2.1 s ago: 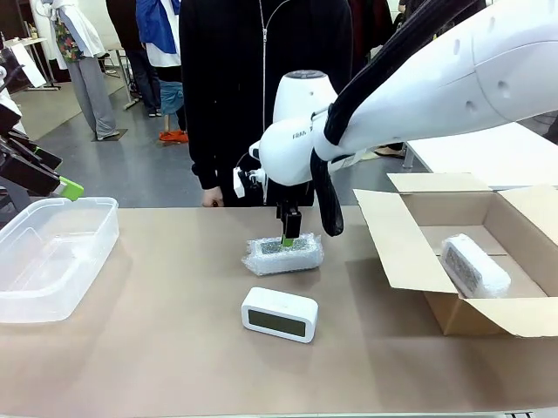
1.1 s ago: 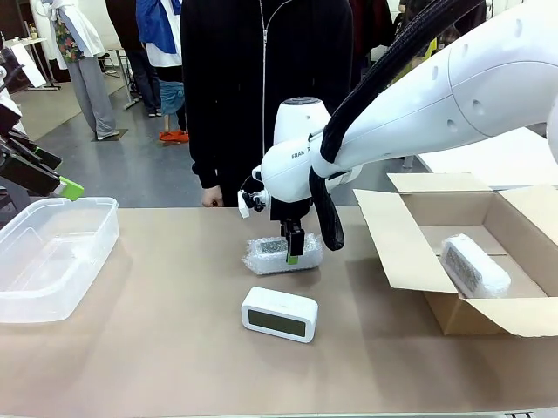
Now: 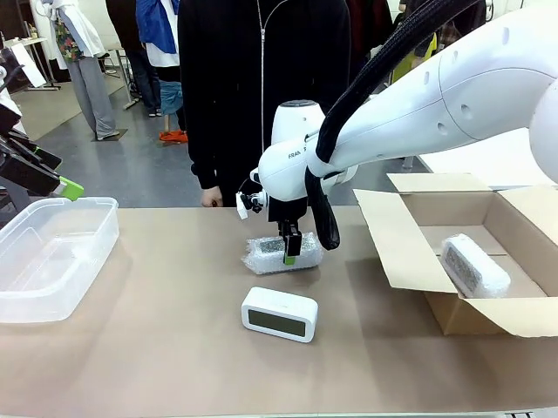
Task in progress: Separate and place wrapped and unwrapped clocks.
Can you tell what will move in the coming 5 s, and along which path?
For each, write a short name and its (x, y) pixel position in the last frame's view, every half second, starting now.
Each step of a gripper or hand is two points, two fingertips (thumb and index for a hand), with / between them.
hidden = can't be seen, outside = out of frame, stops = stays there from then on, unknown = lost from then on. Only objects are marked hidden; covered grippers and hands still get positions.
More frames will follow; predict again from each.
bubble-wrapped clock: (284, 253) (275, 219) (255, 192) (252, 187) (251, 188) (251, 188) (251, 187) (321, 116) (448, 96) (506, 124) (511, 141)
robot's right gripper: (284, 245)/(288, 261) (275, 211)/(280, 232) (254, 176)/(257, 201) (258, 177)/(261, 201) (255, 176)/(258, 201) (255, 176)/(258, 201) (255, 176)/(258, 201) (321, 91)/(313, 116) (475, 81)/(445, 98) (511, 127)/(476, 140) (517, 129)/(481, 142)

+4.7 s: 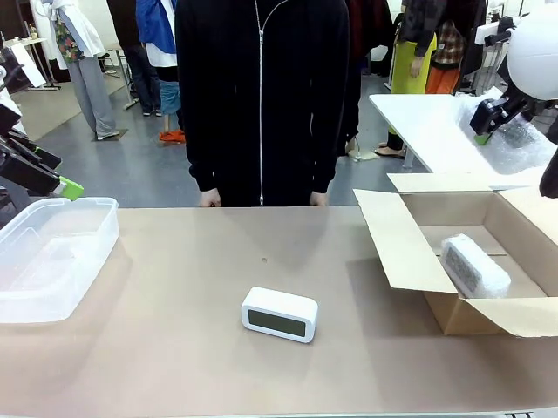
bubble-wrapped clock: (507, 133) (513, 146) (506, 196) (504, 204) (493, 235) (490, 250) stops
robot's right gripper: (517, 127)/(481, 139) (523, 141)/(488, 153) (519, 189)/(489, 196) (514, 205)/(484, 210) (519, 201)/(483, 207) (519, 203)/(483, 209) (529, 182)/(492, 189) (536, 161)/(495, 167) stops

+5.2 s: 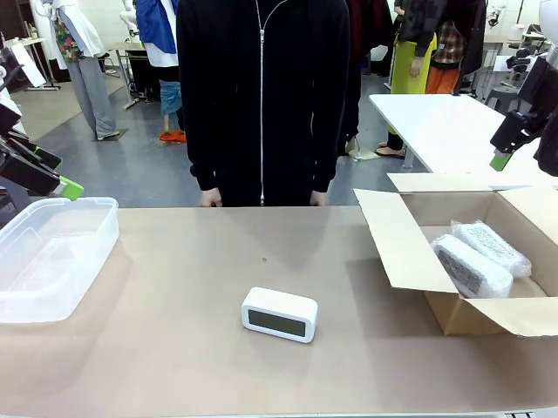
hand on the left: (220, 210)/(212, 216) (220, 210)/(212, 216) (220, 210)/(212, 216) (219, 210)/(211, 216) (219, 210)/(211, 216) (218, 210)/(210, 216) (212, 209)/(205, 215) (203, 210)/(196, 217) (201, 210)/(194, 217) (211, 209)/(204, 216) (215, 209)/(208, 215)
hand on the right: (311, 208)/(318, 214) (311, 208)/(318, 214) (311, 208)/(318, 214) (311, 208)/(318, 214) (310, 208)/(317, 214) (291, 146)/(299, 140) (256, 161)/(276, 183) (252, 159)/(273, 181) (252, 156)/(271, 178) (256, 157)/(276, 180) (260, 159)/(280, 181)
robot's left gripper: (77, 193)/(57, 167) (77, 193)/(57, 167) (77, 193)/(58, 167) (77, 193)/(58, 166) (77, 193)/(58, 166) (77, 193)/(58, 166) (77, 193)/(58, 166) (77, 193)/(58, 166) (77, 193)/(58, 166) (121, 205)/(109, 173) (220, 254)/(233, 218)
robot's right gripper: (537, 160)/(497, 167) (429, 178)/(410, 189) (362, 199)/(360, 219) (374, 171)/(377, 196) (370, 165)/(370, 192) stops

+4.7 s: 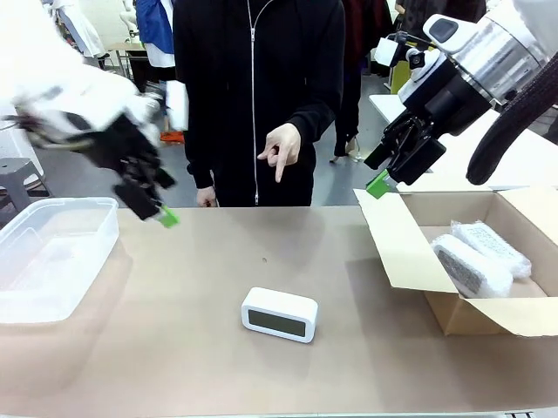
white digital clock: (279, 314) (279, 314) (279, 314) (279, 314) (279, 314) (279, 314) (279, 314) (279, 314) (280, 312) (281, 309) (274, 301)
hand on the right: (258, 158)/(278, 181) (261, 160)/(281, 182) (262, 161)/(282, 184) (262, 162)/(284, 186) (262, 163)/(284, 188) (262, 164)/(283, 190) (266, 165)/(287, 191) (267, 166)/(287, 192) (267, 166)/(287, 192) (267, 165)/(287, 191) (273, 150)/(290, 175)
robot's left gripper: (169, 219)/(167, 184) (231, 263)/(248, 228) (231, 265)/(248, 230) (245, 283)/(253, 249) (258, 300)/(268, 267) (263, 301)/(276, 269) (265, 311)/(279, 279) (271, 317)/(285, 285) (275, 321)/(287, 294) (278, 318)/(285, 300) (279, 308)/(286, 290)

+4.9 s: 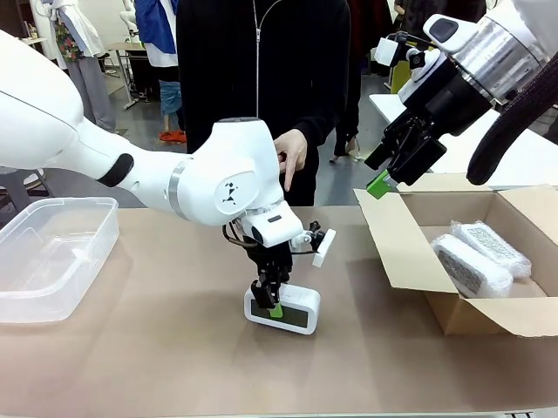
white digital clock: (282, 307) (244, 277) (208, 248) (208, 251) (208, 251) (207, 251) (202, 247) (170, 240) (39, 232) (19, 240) (34, 240)
hand on the right: (267, 165)/(287, 190) (296, 92)/(302, 115) (314, 206)/(320, 212) stops
robot's left gripper: (281, 311)/(286, 299) (246, 287)/(252, 269) (209, 259)/(213, 238) (209, 261)/(213, 241) (208, 261)/(213, 241) (208, 261)/(212, 241) (208, 261)/(212, 241) (184, 246)/(184, 228) (36, 232)/(27, 223) (12, 248)/outside (41, 241)/(19, 239)

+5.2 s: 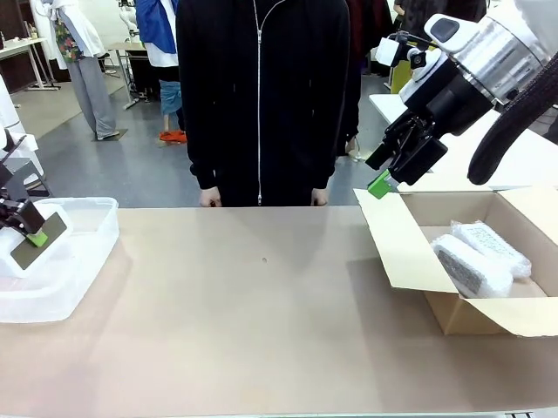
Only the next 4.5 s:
white digital clock: (36, 240) (36, 240) (33, 247) (32, 248) (33, 259) (41, 267) stops
robot's left gripper: (40, 242)/(18, 240) (40, 243)/(18, 241) (38, 248)/(16, 247) (40, 250)/(18, 249) (44, 258)/(21, 257) (53, 252)/(13, 251) (40, 237)/outside (18, 199)/outside (14, 192)/outside (14, 193)/outside

